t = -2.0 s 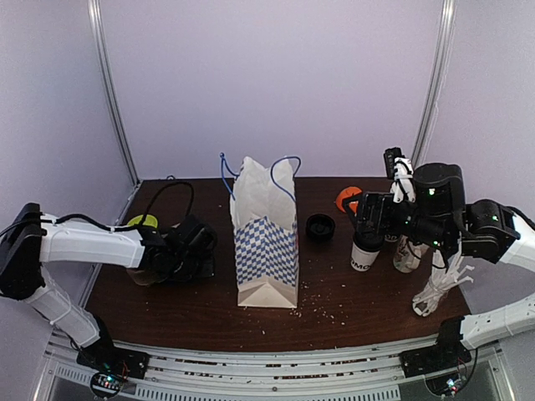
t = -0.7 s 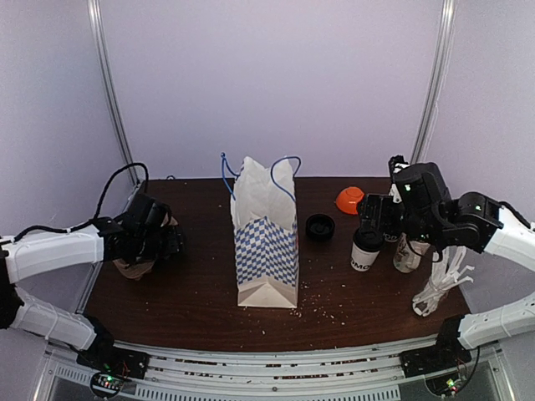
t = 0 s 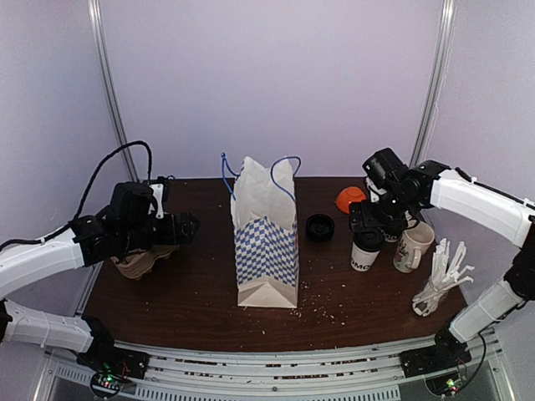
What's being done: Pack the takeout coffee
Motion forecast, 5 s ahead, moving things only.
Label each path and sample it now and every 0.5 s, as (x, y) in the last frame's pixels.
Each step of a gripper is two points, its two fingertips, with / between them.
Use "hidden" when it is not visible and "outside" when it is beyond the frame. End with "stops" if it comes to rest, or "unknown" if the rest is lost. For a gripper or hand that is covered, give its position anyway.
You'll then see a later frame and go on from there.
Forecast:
white coffee cup with black lid: (366, 250) (366, 250) (366, 250) (368, 251) (368, 251) (368, 251) (368, 251) (367, 251) (366, 251) (368, 244) (372, 230)
robot's left gripper: (168, 223)/(198, 223) (174, 227)/(203, 229) (176, 229)/(205, 232) (176, 231)/(205, 234) (178, 235)/(207, 238) (179, 235)/(208, 238) (179, 236)/(208, 238) (180, 235)/(209, 238) (180, 235)/(209, 238) (177, 225)/(207, 227) (181, 170)/(209, 167)
robot's right gripper: (351, 226)/(384, 224) (353, 236)/(385, 231) (354, 238)/(385, 233) (354, 238)/(385, 233) (356, 234)/(387, 229) (355, 239)/(386, 234) (355, 243)/(385, 238) (352, 248)/(383, 243) (353, 249)/(380, 244) (354, 243)/(381, 239) (361, 220)/(389, 216)

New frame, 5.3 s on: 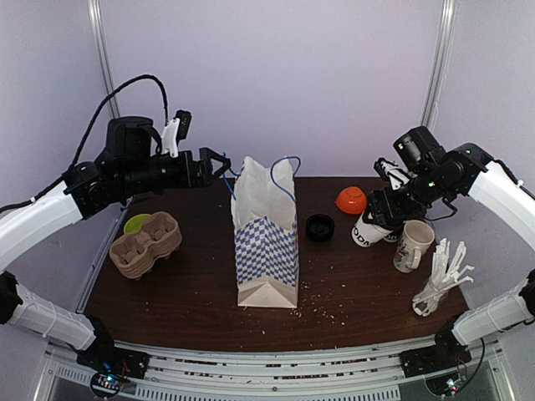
white coffee cup with black lid: (374, 226) (372, 223) (371, 219) (370, 217) (371, 197) (370, 164) (332, 175) (299, 200) (291, 247) (282, 275) (282, 280)
blue checkered paper bag: (265, 236) (265, 236) (264, 236) (263, 236) (264, 232) (270, 234) (269, 236) (267, 239) (262, 248) (261, 258) (272, 270)
brown cardboard cup carrier: hidden hidden hidden hidden (267, 255) (268, 258) (267, 259) (265, 262) (262, 272) (259, 288) (262, 297)
robot's left gripper: (202, 167)/(230, 165) (218, 196)/(244, 195) (229, 200)/(240, 202) (226, 201)/(242, 205) (238, 203)/(238, 204) (245, 196)/(245, 196) (246, 200)/(246, 200) (248, 207)/(248, 207) (235, 209)/(235, 210) (240, 233)/(240, 233) (241, 226)/(241, 226)
robot's right gripper: (364, 219)/(392, 215) (363, 218)/(390, 214) (363, 214)/(390, 210) (362, 210)/(390, 206) (364, 195)/(392, 193) (364, 157)/(392, 159) (327, 167)/(354, 164) (288, 191)/(318, 182) (280, 250)/(307, 233) (275, 282)/(301, 258) (273, 325)/(294, 296)

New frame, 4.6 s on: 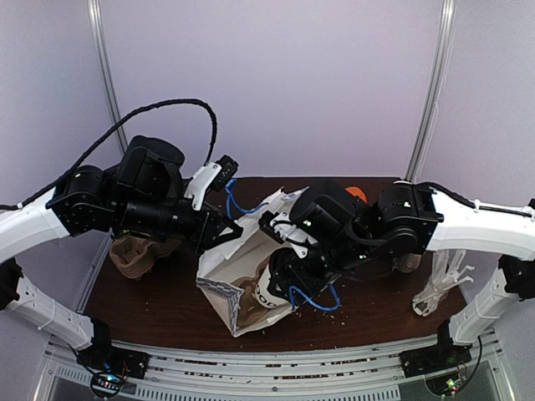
white coffee cup with black lid: (277, 279) (283, 280) (291, 282) (300, 284) (299, 292) (303, 283) (302, 283) (297, 279) (284, 276) (276, 272) (271, 269)
blue checkered paper bag: (263, 261) (274, 272) (283, 283) (286, 293) (290, 300) (293, 300) (295, 298) (290, 297) (283, 289) (274, 274) (269, 263)
brown cardboard cup carrier: (257, 294) (263, 298) (268, 301) (272, 301) (272, 305) (276, 301) (278, 302) (275, 301) (269, 295) (262, 289) (258, 285)
robot's left gripper: (239, 232)/(240, 232) (245, 231)/(245, 231) (259, 248)/(259, 249) (272, 265)/(272, 265) (276, 268)/(276, 269) (278, 267)/(278, 267) (283, 268)/(283, 268) (284, 269)/(284, 269) (274, 259)/(274, 259) (240, 234)/(240, 234) (225, 232)/(225, 232)
robot's right gripper: (270, 290)/(296, 264) (275, 326)/(296, 297) (282, 291)/(310, 266) (297, 299)/(324, 275) (292, 308)/(319, 284) (295, 294)/(325, 273) (294, 291)/(324, 272) (286, 288)/(314, 273) (274, 283)/(302, 269) (263, 272)/(291, 258) (262, 276)/(289, 260)

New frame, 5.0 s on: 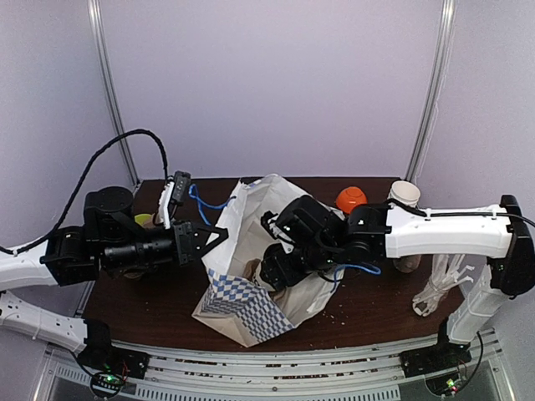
white coffee cup with black lid: (271, 269) (276, 263) (284, 266) (293, 265) (295, 263) (286, 261) (272, 261) (255, 263) hidden hidden hidden
blue checkered paper bag: (269, 262) (284, 265) (288, 272) (290, 272) (291, 271) (287, 268) (276, 261) (257, 251) (243, 255) (240, 257) (238, 257)
brown cardboard cup carrier: (257, 285) (264, 282) (269, 290) (275, 285) (277, 282) (272, 281) (262, 280) (248, 279) hidden hidden hidden
robot's left gripper: (226, 232)/(226, 232) (250, 241)/(250, 241) (255, 250)/(255, 250) (257, 258)/(257, 258) (259, 260)/(259, 260) (256, 255)/(256, 255) (243, 235)/(243, 235) (210, 232)/(210, 232) (195, 238)/(195, 238) (195, 242)/(195, 242) (195, 243)/(195, 242)
robot's right gripper: (262, 276)/(289, 260) (270, 275)/(296, 255) (279, 274)/(306, 253) (288, 265)/(317, 246) (286, 274)/(314, 256) (277, 266)/(305, 250) (261, 262)/(287, 245) (249, 268)/(273, 251) (238, 276)/(261, 258) (233, 279)/(255, 261) (231, 281)/(252, 262)

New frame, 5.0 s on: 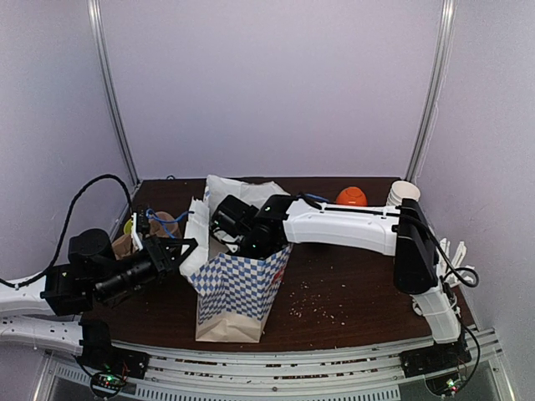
white coffee cup with black lid: hidden hidden hidden hidden (243, 267) (243, 267) (243, 267) (243, 267) (244, 266) (246, 261) (249, 256)
blue checkered paper bag: (238, 257) (237, 257) (237, 257) (237, 258) (237, 259) (237, 260) (236, 261) (236, 261) (238, 258) (242, 253) (246, 248)
brown cardboard cup carrier: hidden hidden hidden hidden hidden hidden hidden hidden (242, 290) (244, 285) (246, 278)
robot's left gripper: (195, 243)/(195, 242) (193, 243)/(193, 243) (191, 244)/(191, 244) (192, 245)/(192, 245) (193, 245)/(193, 245) (194, 246)/(194, 246) (194, 247)/(194, 247) (196, 245)/(196, 245) (196, 241)/(197, 241) (199, 242)/(199, 242) (210, 233)/(210, 233)
robot's right gripper: (231, 281)/(252, 262) (228, 281)/(249, 262) (227, 280)/(249, 260) (230, 285)/(256, 263) (224, 268)/(254, 247) (222, 261)/(253, 240) (221, 232)/(255, 213) (232, 180)/(268, 170) (286, 170)/(322, 169) (279, 169)/(311, 173) (277, 179)/(305, 178)

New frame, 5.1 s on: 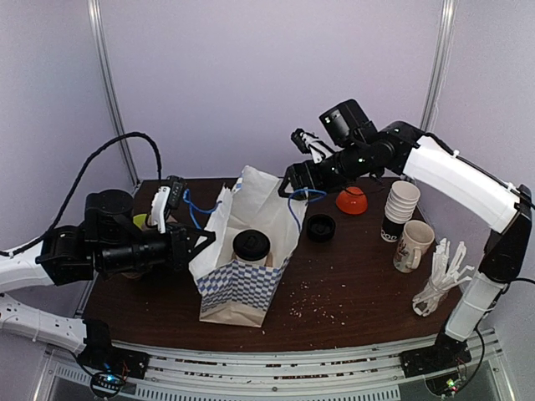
white coffee cup with black lid: (250, 254) (263, 253) (278, 252) (283, 250) (291, 251) (295, 243) (296, 239) (297, 257) (290, 278) (280, 270) (258, 250)
blue checkered paper bag: (247, 246) (261, 246) (274, 245) (275, 246) (278, 253) (281, 251) (282, 247) (282, 251) (274, 268) (265, 261) (249, 247)
brown cardboard cup carrier: (247, 277) (257, 276) (268, 275) (270, 274) (276, 278) (279, 270) (281, 266) (292, 285) (285, 303) (278, 299) hidden
robot's left gripper: (213, 236)/(213, 236) (226, 233)/(226, 233) (229, 232)/(229, 232) (230, 245)/(230, 245) (231, 250)/(231, 250) (228, 248)/(228, 248) (229, 245)/(229, 245) (241, 239)/(241, 239) (237, 246)/(237, 246) (222, 238)/(223, 238) (209, 227)/(209, 227)
robot's right gripper: (281, 192)/(308, 187) (305, 205)/(322, 198) (322, 204)/(326, 202) (324, 212)/(325, 212) (323, 219)/(324, 218) (333, 207)/(334, 207) (333, 203)/(334, 202) (320, 190)/(321, 189) (305, 201)/(320, 196) (329, 180)/(356, 174) (390, 199)/(419, 196)

